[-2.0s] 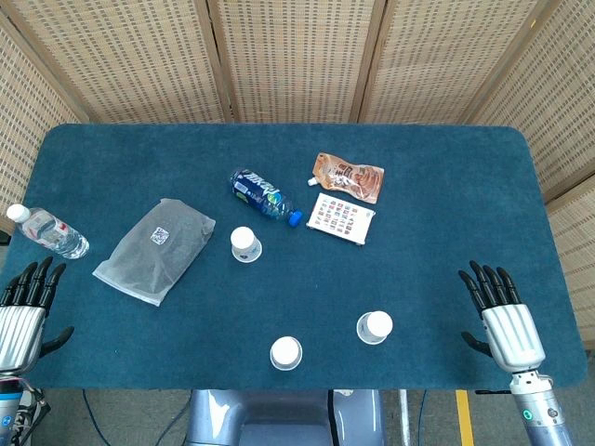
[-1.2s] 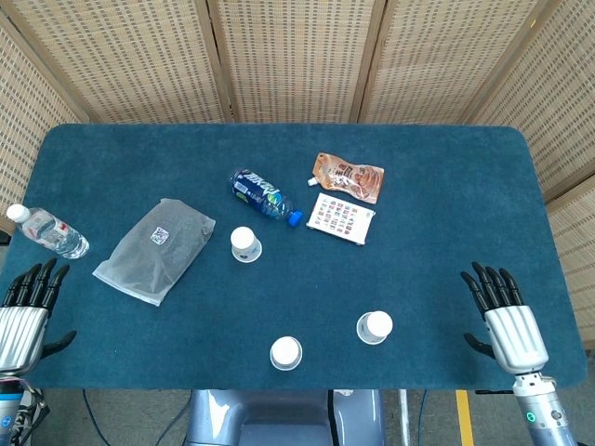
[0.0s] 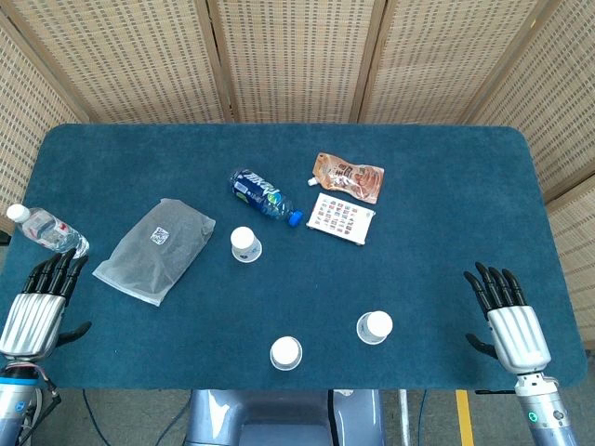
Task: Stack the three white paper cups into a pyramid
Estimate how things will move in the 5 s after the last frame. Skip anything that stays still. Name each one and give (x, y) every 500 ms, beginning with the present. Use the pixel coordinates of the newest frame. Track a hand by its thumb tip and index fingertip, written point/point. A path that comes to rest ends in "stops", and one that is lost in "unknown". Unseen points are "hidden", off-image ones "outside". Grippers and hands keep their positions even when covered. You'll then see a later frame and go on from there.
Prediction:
white paper cup: (245, 244) (245, 244) (245, 244) (245, 244) (245, 244) (248, 247) (232, 262) (229, 299) (235, 332) (239, 348) (244, 353)
left robot hand: (90, 323)/(88, 256) (131, 275)/(140, 213) (172, 262)/(188, 211) (208, 255)/(226, 208) (230, 255)/(248, 210) (238, 259)/(255, 220) (219, 274)/(239, 236) (213, 311)/(237, 274) (220, 342)/(248, 308) (225, 357)/(253, 325) (229, 361)/(258, 331)
right robot hand: (467, 334)/(465, 272) (469, 334)/(468, 270) (471, 333)/(471, 270) (475, 331)/(477, 267) (481, 328)/(485, 263) (489, 326)/(497, 262) stops

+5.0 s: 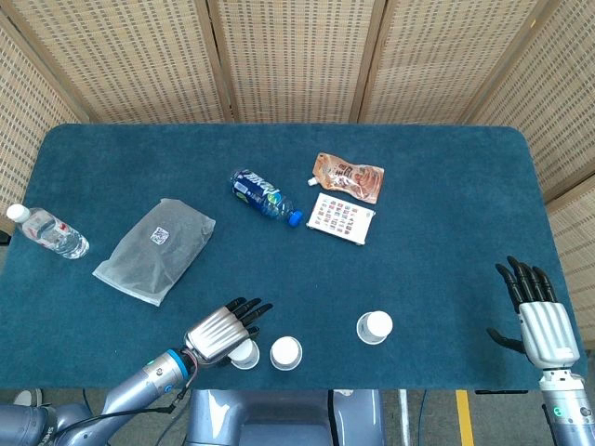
white paper cup: (375, 327) (375, 327) (375, 327) (375, 327) (375, 327) (375, 327) (375, 327) (375, 327) (375, 328) (368, 320) (340, 316)
left robot hand: (229, 361)/(258, 331) (230, 362)/(266, 328) (218, 342)/(253, 300) (150, 324)/(167, 269) (114, 335)/(123, 279) (111, 334)/(119, 277) (113, 334)/(121, 278) (113, 333)/(122, 277) (114, 333)/(121, 276) (113, 331)/(120, 274) (108, 328)/(114, 271)
right robot hand: (487, 329)/(496, 265) (487, 330)/(496, 265) (484, 331)/(493, 266) (480, 332)/(487, 268) (462, 334)/(462, 277) (417, 344)/(404, 300) (392, 348)/(376, 304) (383, 344)/(367, 302) (383, 341)/(372, 307) (375, 334)/(364, 301) (349, 329)/(334, 296)

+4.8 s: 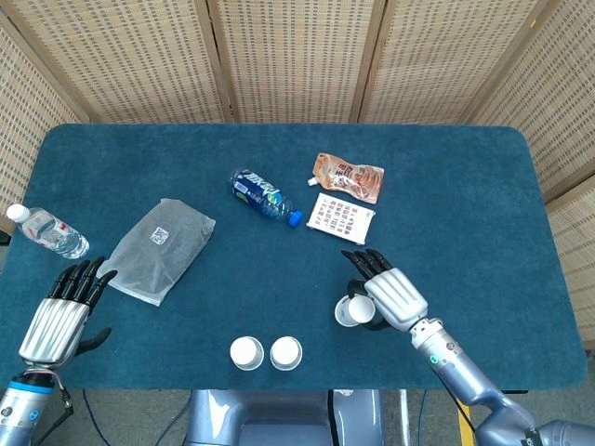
white paper cup: (354, 310) (318, 323) (302, 329) (286, 335) (274, 342) (267, 348) (265, 352) stops
left robot hand: (111, 328)/(117, 271) (104, 327)/(109, 269) stops
right robot hand: (363, 324)/(350, 292) (329, 337)/(310, 303) (315, 343)/(292, 309) (300, 349)/(275, 315) (286, 355)/(262, 322) (279, 362)/(255, 329) (277, 366)/(252, 332) stops

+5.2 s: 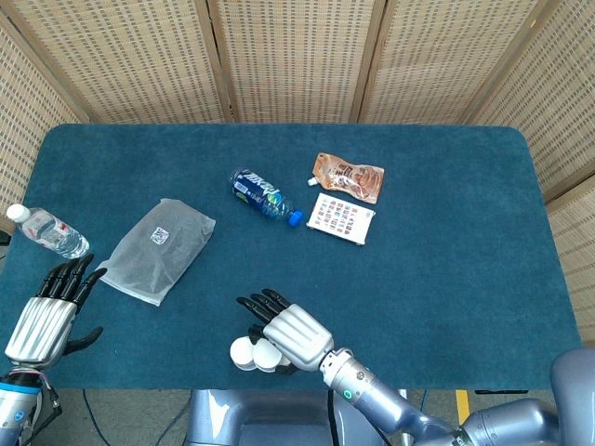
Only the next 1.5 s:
right robot hand: (276, 370)/(251, 336) (275, 371)/(244, 334) (296, 360)/(257, 312) (346, 326)/(316, 272)

